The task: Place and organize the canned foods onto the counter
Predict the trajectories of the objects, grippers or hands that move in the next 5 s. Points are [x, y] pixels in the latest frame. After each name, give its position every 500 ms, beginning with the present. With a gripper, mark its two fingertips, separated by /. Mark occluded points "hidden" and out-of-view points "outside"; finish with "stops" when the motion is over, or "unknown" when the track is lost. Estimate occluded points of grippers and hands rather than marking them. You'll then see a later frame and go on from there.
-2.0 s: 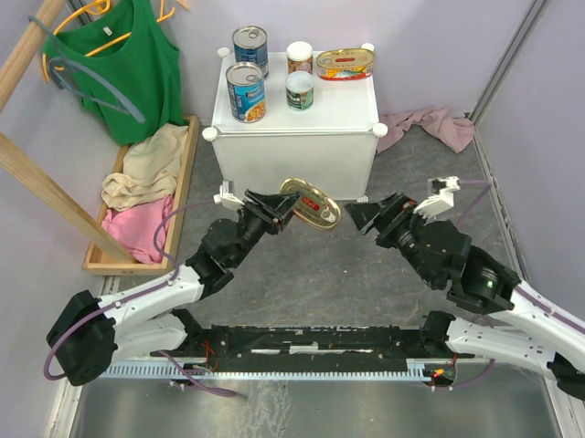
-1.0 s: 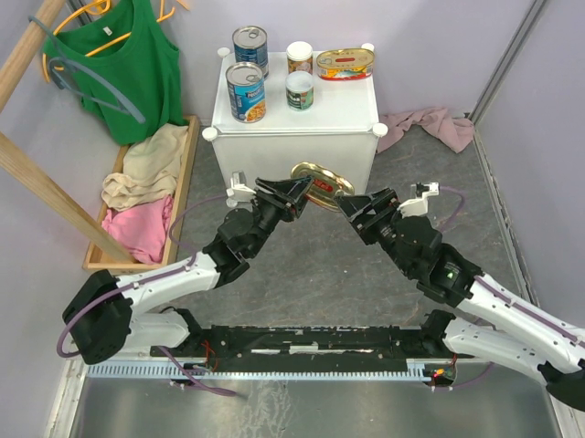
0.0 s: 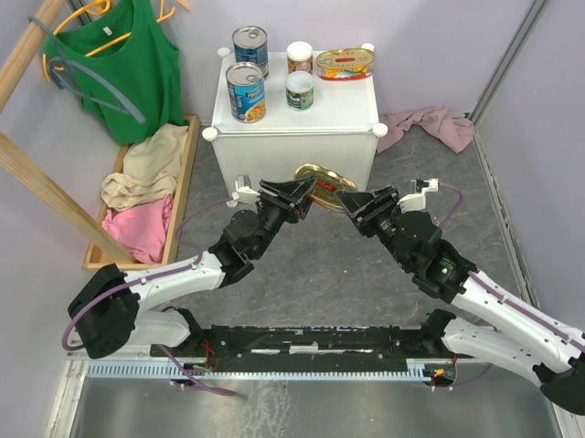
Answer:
oval gold fish tin with red and yellow label: [326, 187] [326, 186] [333, 175] [342, 164] [351, 137] [356, 110] [355, 103] [353, 101] stops
robot's left gripper: [317, 186]/[316, 176] [315, 185]/[312, 170] [312, 185]/[308, 170] [310, 180]/[304, 166] [307, 179]/[300, 166] [304, 181]/[297, 168] stops
robot's right gripper: [337, 192]/[342, 201] [337, 190]/[342, 199] [342, 182]/[346, 192] [354, 166]/[358, 177] [364, 140]/[367, 153] [369, 112]/[370, 126] [368, 105]/[370, 119] [366, 99]/[369, 113] stops

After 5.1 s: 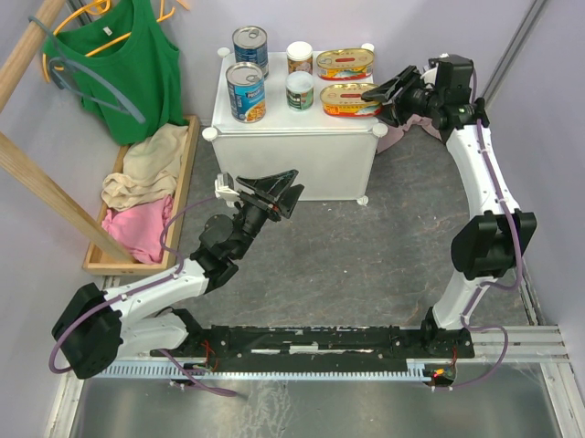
robot's right gripper: [364, 95]/[370, 111] [364, 92]/[374, 112] [368, 93]/[380, 111] [374, 98]/[386, 113] [376, 95]/[385, 107] [373, 90]/[382, 104] [370, 87]/[381, 104] [369, 86]/[381, 103] [366, 87]/[378, 103] [365, 86]/[378, 103] [368, 79]/[383, 95]

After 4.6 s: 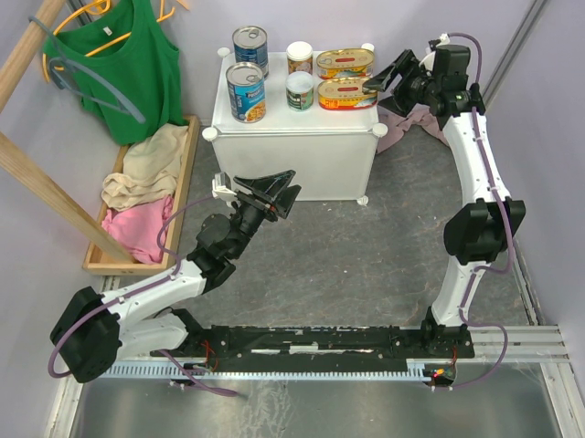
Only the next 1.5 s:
robot's left gripper: [299, 185]/[294, 172] [297, 185]/[292, 172] [271, 186]/[282, 177] [235, 217]/[256, 209]
robot's right gripper: [365, 85]/[379, 102] [370, 82]/[386, 98] [405, 121]/[432, 133] [391, 203]/[424, 210]

